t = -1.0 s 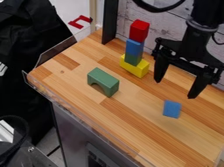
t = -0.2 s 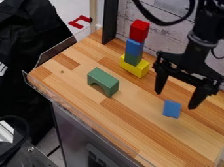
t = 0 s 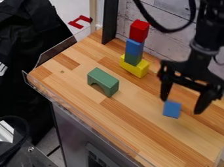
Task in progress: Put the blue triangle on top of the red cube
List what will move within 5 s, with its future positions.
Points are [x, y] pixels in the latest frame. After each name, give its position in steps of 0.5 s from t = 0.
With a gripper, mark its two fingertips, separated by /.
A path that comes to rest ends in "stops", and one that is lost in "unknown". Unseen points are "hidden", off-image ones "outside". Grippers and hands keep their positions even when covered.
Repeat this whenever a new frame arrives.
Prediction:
blue triangle block: [172, 109] [172, 109] [172, 109] [172, 109] [171, 109] [171, 109] [171, 109] [173, 98] [180, 47] [157, 16] [145, 9]
black robot gripper: [163, 100]/[197, 113] [159, 109]/[191, 121] [157, 108]/[187, 117] [156, 108]/[186, 117] [155, 108]/[185, 116] [155, 108]/[185, 116] [159, 111]/[182, 117] [161, 98]/[184, 104] [165, 49]/[192, 55] [144, 19]/[169, 25] [133, 12]/[155, 18]

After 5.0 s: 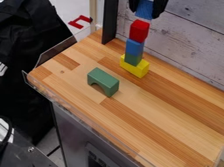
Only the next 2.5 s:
blue triangle block: [145, 9] [141, 18] [139, 20] [139, 19] [138, 22] [138, 22]
black robot gripper: [133, 12]/[155, 18] [130, 20]/[151, 26] [129, 22]/[149, 27] [129, 21]/[148, 27] [128, 23]/[147, 29] [127, 24]/[146, 29]

